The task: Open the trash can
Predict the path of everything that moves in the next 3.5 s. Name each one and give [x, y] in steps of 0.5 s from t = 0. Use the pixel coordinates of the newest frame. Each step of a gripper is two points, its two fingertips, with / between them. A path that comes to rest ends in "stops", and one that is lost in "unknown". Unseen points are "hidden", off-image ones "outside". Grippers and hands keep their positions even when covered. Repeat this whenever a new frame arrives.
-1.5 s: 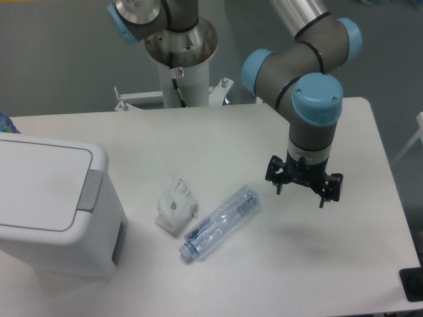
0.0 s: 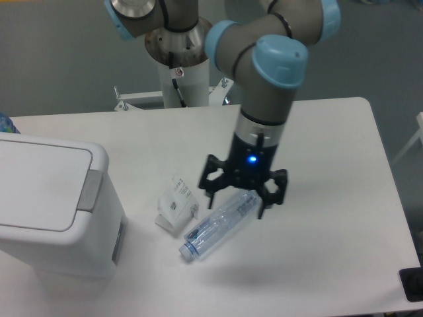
black two-finger gripper: [210, 208]/[260, 219] [143, 203]/[198, 214] [96, 201]/[153, 215] [86, 192]/[141, 205] [96, 193]/[151, 205] [106, 195]/[162, 205] [132, 196]/[188, 205] [215, 199]/[268, 201]

